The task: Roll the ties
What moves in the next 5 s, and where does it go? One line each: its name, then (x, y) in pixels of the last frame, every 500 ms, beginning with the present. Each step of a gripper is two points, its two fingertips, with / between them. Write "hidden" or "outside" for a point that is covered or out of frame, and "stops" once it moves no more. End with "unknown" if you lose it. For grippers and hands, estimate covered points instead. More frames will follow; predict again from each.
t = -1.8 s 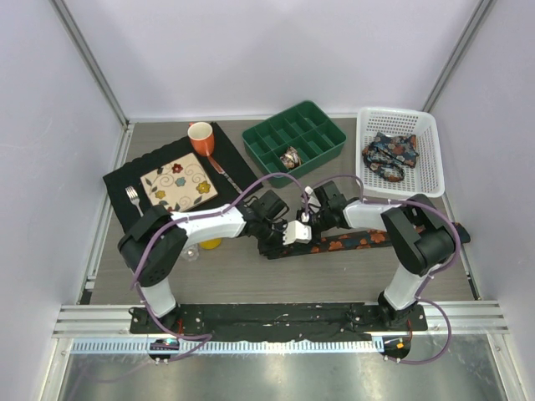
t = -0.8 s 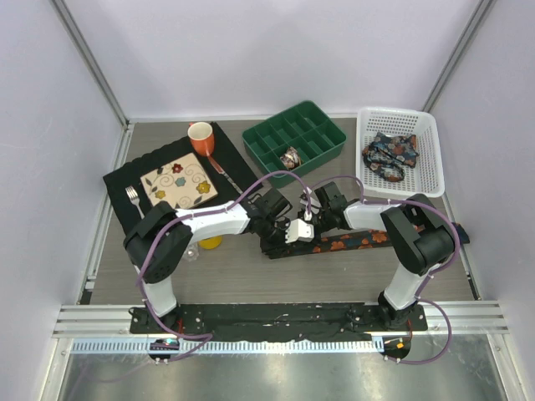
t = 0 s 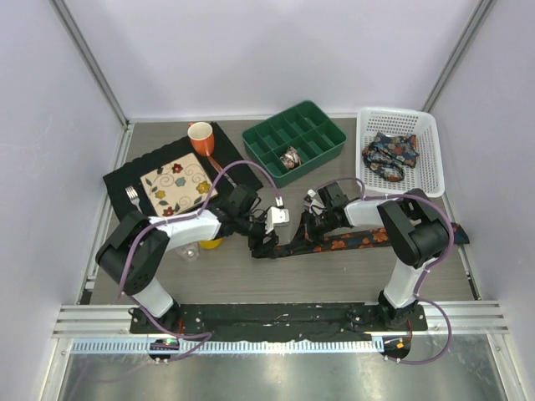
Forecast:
robot's left gripper: (276, 238)/(277, 256) (273, 244)/(274, 259) (275, 249)/(276, 257) (288, 245)/(289, 253) (291, 246)/(292, 254) (293, 247)/(293, 253) (293, 248)/(294, 254) (293, 248)/(293, 254) (293, 248)/(293, 253) (288, 242)/(289, 259) (291, 238)/(294, 258)
robot's right gripper: (291, 249)/(291, 249) (291, 249)/(291, 249) (291, 250)/(291, 250) (291, 250)/(291, 250) (291, 250)/(291, 250) (297, 245)/(300, 246) (296, 241)/(302, 243) (289, 240)/(295, 243) (294, 244)/(294, 244) (299, 245)/(299, 245) (301, 244)/(301, 244)

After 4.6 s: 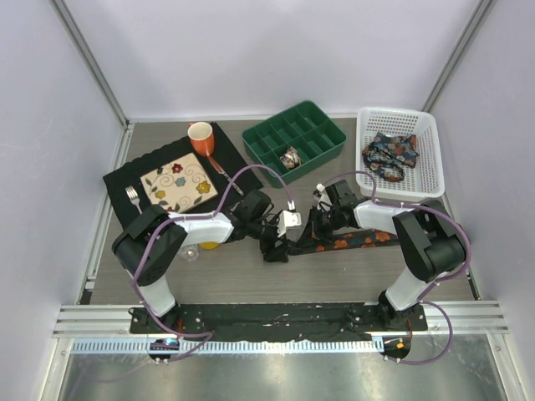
robot's left gripper: (286, 241)/(288, 260) (292, 239)/(295, 258) (293, 246)/(294, 251) (291, 245)/(291, 251) (291, 245)/(291, 251) (277, 226)/(284, 252) (285, 229)/(290, 256) (296, 235)/(299, 261) (300, 242)/(301, 253) (300, 244)/(301, 252) (287, 239)/(291, 259)

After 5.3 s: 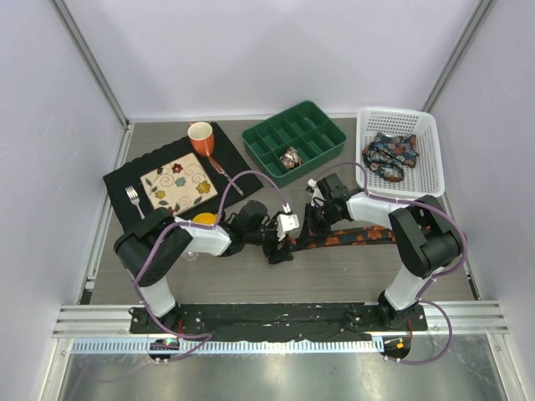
dark tie with orange flowers: (373, 236) (370, 237) (364, 244) stops
robot's left gripper: (289, 238)/(293, 257) (292, 245)/(293, 249) (282, 254)/(282, 259) (281, 251)/(281, 256) (280, 250)/(281, 255) (280, 250)/(281, 255) (279, 245)/(282, 259) (281, 243)/(285, 264) (290, 250)/(290, 256) (281, 251)/(282, 254) (281, 251)/(281, 254)
robot's right gripper: (301, 242)/(301, 242) (300, 241)/(302, 241) (303, 234)/(309, 235) (285, 240)/(294, 243) (281, 247)/(288, 249) (285, 248)/(285, 248) (293, 250)/(293, 250) (297, 251)/(297, 251) (297, 249)/(297, 249) (312, 243)/(317, 243) (314, 248)/(321, 246)

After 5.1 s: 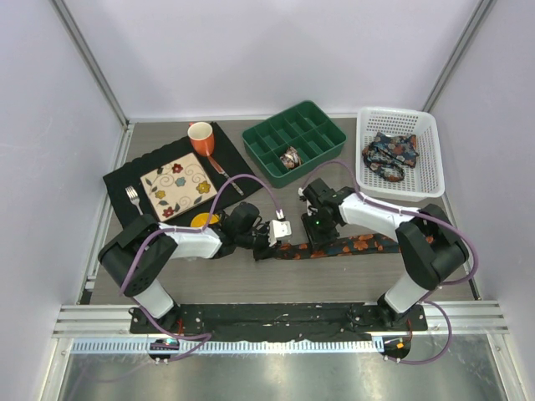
robot's right gripper: (312, 250)/(319, 248) (316, 246)/(316, 246) (310, 247)/(320, 243) (317, 249)/(317, 249) (316, 239)/(316, 239) (319, 246)/(319, 246) (307, 234)/(314, 233) (286, 241)/(296, 243) (288, 246)/(289, 246) (292, 249)/(292, 249) (299, 248)/(299, 248)

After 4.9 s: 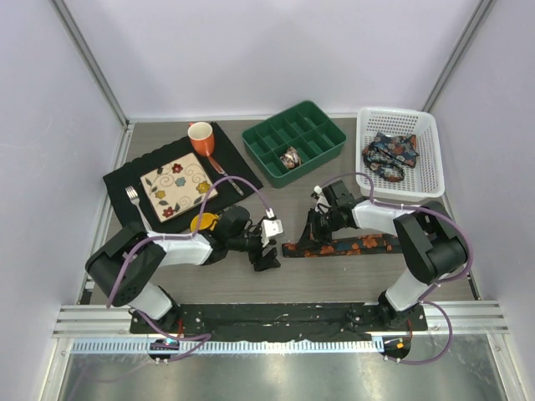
robot's left gripper: (276, 244)/(280, 264) (289, 241)/(292, 260) (288, 249)/(289, 254) (288, 249)/(288, 254) (288, 249)/(288, 254) (288, 249)/(288, 254) (275, 244)/(279, 261) (284, 249)/(285, 258) (294, 248)/(296, 255) (301, 245)/(303, 253) (301, 244)/(303, 254)

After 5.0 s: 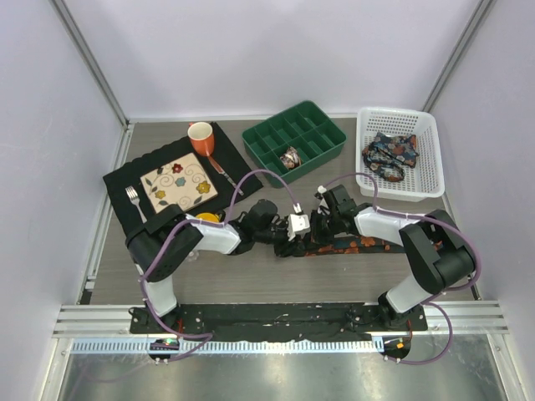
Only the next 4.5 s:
robot's left gripper: (302, 244)/(303, 253) (305, 241)/(307, 248) (306, 240)/(307, 248) (307, 242)/(308, 250) (307, 243)/(308, 250) (293, 237)/(297, 261) (291, 215)/(301, 241) (280, 234)/(286, 259) (292, 240)/(295, 263) (294, 250)/(295, 256)
robot's right gripper: (301, 247)/(301, 247) (314, 234)/(318, 236) (308, 230)/(317, 234) (305, 239)/(311, 241) (308, 241)/(308, 241) (312, 241)/(312, 241) (311, 242)/(312, 242) (301, 249)/(301, 249) stops

